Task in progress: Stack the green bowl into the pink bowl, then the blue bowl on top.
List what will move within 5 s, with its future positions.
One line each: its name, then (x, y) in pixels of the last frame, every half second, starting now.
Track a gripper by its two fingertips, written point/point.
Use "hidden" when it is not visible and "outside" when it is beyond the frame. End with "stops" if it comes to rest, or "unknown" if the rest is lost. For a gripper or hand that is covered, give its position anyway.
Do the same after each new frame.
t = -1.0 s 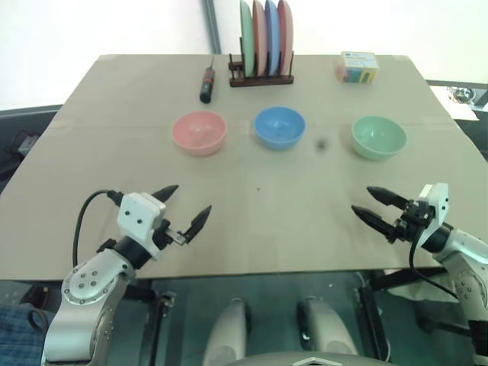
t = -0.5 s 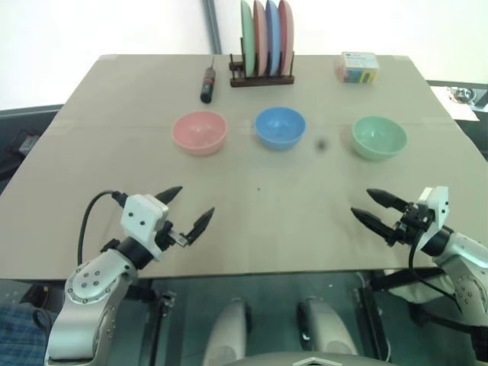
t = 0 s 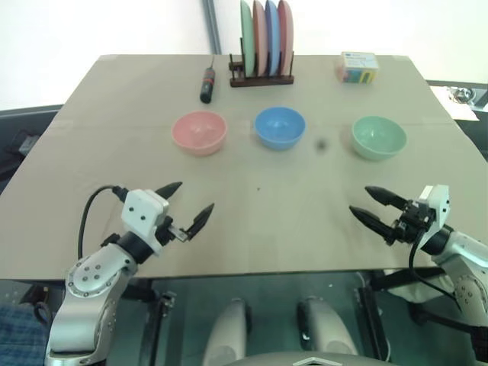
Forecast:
pink bowl: (200, 133) (200, 133) (200, 133) (200, 133) (208, 132) (241, 160) (270, 191) (275, 197) stops
green bowl: (380, 138) (380, 138) (380, 138) (380, 138) (380, 138) (380, 138) (380, 138) (380, 138) (380, 138) (378, 136) (370, 133)
left gripper: (182, 182)/(214, 203) (177, 140)/(210, 162) (197, 140)/(223, 163) (211, 139)/(228, 164) (219, 149)/(226, 156) (246, 179)/(252, 186) (275, 206)/(271, 227) (253, 193)/(256, 226) (204, 176)/(224, 205) (202, 188)/(221, 220) (202, 192)/(220, 227)
right gripper: (364, 188)/(349, 206) (349, 163)/(333, 188) (345, 162)/(329, 186) (348, 161)/(330, 185) (348, 162)/(331, 186) (348, 165)/(331, 189) (348, 165)/(331, 190) (352, 157)/(336, 180) (359, 143)/(344, 164) (360, 143)/(350, 157) (356, 143)/(349, 151)

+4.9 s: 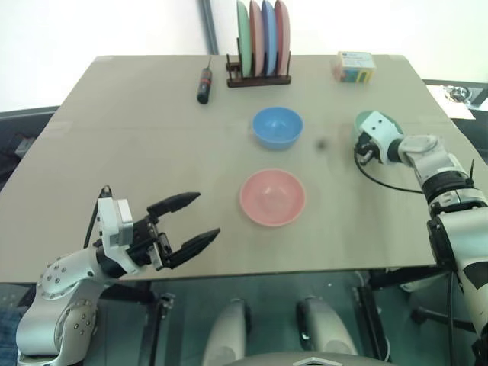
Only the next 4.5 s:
green bowl: (378, 133) (339, 130) (286, 163) (279, 179) (273, 194) stops
blue bowl: (280, 128) (280, 128) (280, 128) (280, 128) (280, 128) (278, 127) (283, 120) (264, 135) (270, 171) (274, 193)
left gripper: (201, 194)/(220, 229) (203, 187)/(220, 222) (201, 177)/(217, 210) (183, 164)/(206, 190) (165, 151)/(195, 170) (156, 153)/(188, 170) (159, 154)/(189, 172) (193, 165)/(213, 194) (201, 172)/(219, 201) (198, 180)/(216, 210)
right gripper: (361, 143)/(355, 150) (339, 143)/(323, 156) (294, 181)/(281, 200) (287, 151)/(276, 175) (280, 120)/(270, 151) (273, 138)/(269, 149) (271, 136)/(267, 143) (271, 158)/(267, 169) (297, 154)/(295, 177) (339, 145)/(333, 174)

